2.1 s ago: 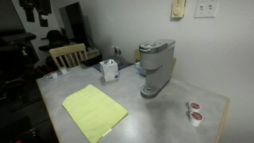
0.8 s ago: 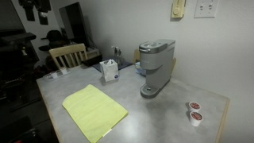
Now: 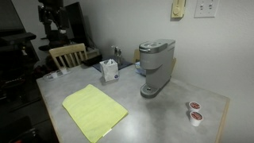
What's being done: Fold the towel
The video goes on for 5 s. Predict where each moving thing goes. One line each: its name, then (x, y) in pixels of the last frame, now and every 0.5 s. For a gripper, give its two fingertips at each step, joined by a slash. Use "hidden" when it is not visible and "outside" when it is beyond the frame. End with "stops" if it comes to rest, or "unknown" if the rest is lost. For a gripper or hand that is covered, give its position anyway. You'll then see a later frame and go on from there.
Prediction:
gripper: (62, 39)/(50, 35) (70, 52)/(58, 47) (72, 53)/(59, 47) (70, 54)/(58, 47) (72, 62)/(61, 55) (78, 67)/(70, 61) (79, 68)/(71, 62) (79, 68)/(71, 61) (78, 70)/(70, 64) (78, 79)/(71, 72) (78, 81)/(71, 74)

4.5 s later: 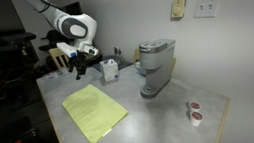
gripper: (78, 79)/(71, 72) (78, 81)/(71, 74) (77, 81)/(69, 75) (77, 84)/(69, 77) (79, 87)/(72, 80) (80, 87)/(73, 81) (80, 89)/(73, 82) (80, 89)/(73, 82) (84, 89)/(77, 83) (85, 92)/(78, 86) (85, 92)/(80, 87)

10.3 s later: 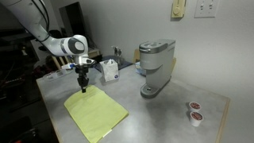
yellow towel: (95, 112) (95, 112) (95, 111) (95, 111) (95, 111) (96, 113) (98, 115) (99, 116) (100, 118) stops
gripper: (84, 92)/(84, 92) (85, 90)/(84, 90) (85, 89)/(84, 89) (85, 90)/(85, 90) (86, 91)/(86, 90) (90, 93)/(90, 93) (95, 97)/(94, 97) (99, 100)/(98, 100) (104, 103)/(103, 103) (106, 105)/(105, 105) (105, 106)/(104, 106)

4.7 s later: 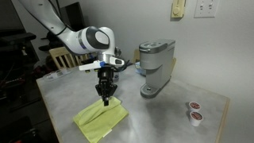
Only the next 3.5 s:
gripper: (106, 105)/(105, 105) (104, 107)/(104, 107) (105, 109)/(105, 109) (107, 113)/(106, 113) (110, 112)/(101, 111) (107, 101)/(93, 101) (94, 87)/(80, 90) (84, 83)/(71, 84)

